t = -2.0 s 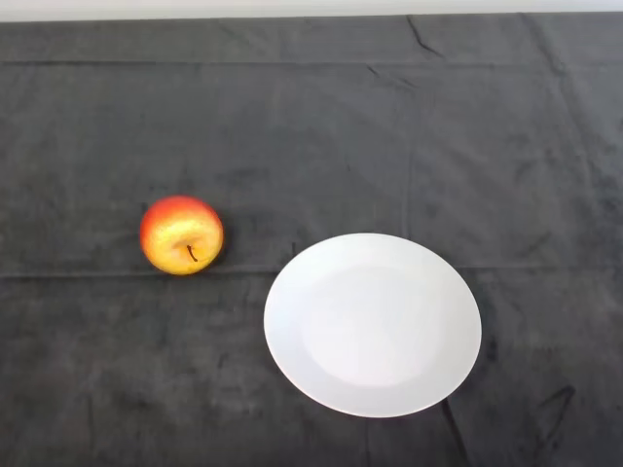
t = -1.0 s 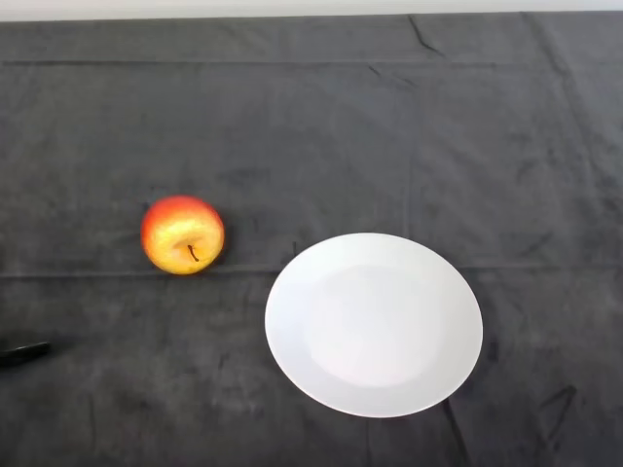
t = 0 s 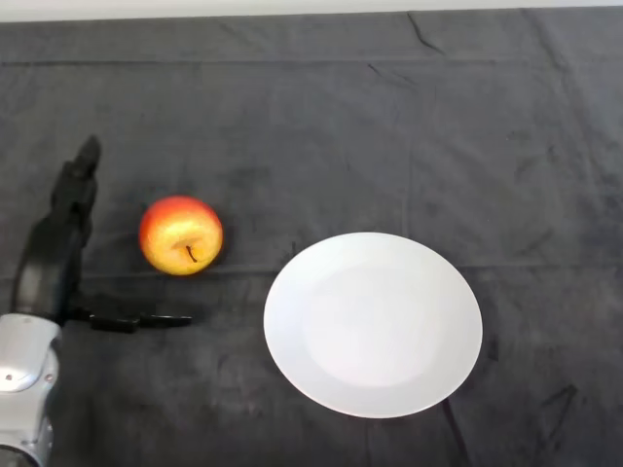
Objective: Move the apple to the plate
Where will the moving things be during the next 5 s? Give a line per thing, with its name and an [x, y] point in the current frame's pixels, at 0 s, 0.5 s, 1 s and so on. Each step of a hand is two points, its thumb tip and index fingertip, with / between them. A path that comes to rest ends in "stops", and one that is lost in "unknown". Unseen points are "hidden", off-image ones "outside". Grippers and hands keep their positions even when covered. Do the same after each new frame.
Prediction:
red and yellow apple: [181, 234] [179, 235] [210, 236] [207, 238] [211, 238] [216, 240] [219, 239] [229, 184] [314, 144] [359, 204] [380, 261]
black robot hand: [189, 320]/[93, 138] [234, 284]/[158, 91] [233, 322]/[176, 143] [229, 327]/[166, 163] [240, 282]/[216, 171] [241, 278]/[237, 189] [244, 278]/[242, 191] [257, 227]/[250, 130] [336, 197]/[348, 85] [377, 256]/[400, 152] [390, 311]/[423, 216]

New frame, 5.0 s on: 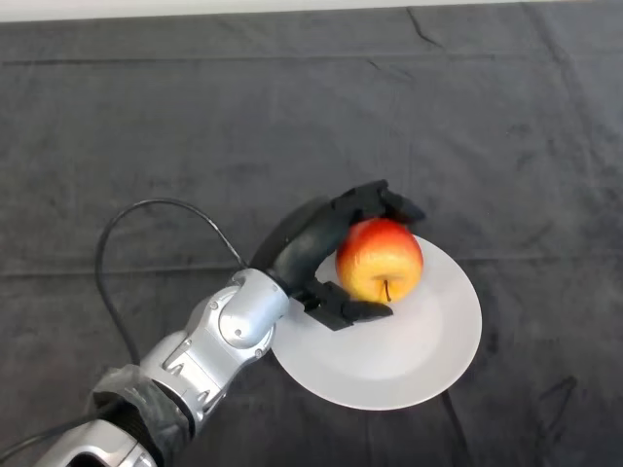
red and yellow apple: [380, 261] [383, 270] [377, 274] [364, 274] stops
black robot hand: [390, 311]/[423, 216] [393, 320]/[427, 228] [387, 346]/[407, 170] [351, 318]/[361, 127] [305, 266]/[296, 56] [237, 233]/[188, 2] [180, 218]/[94, 0] [119, 186]/[5, 0] [52, 188]/[0, 0] outside outside

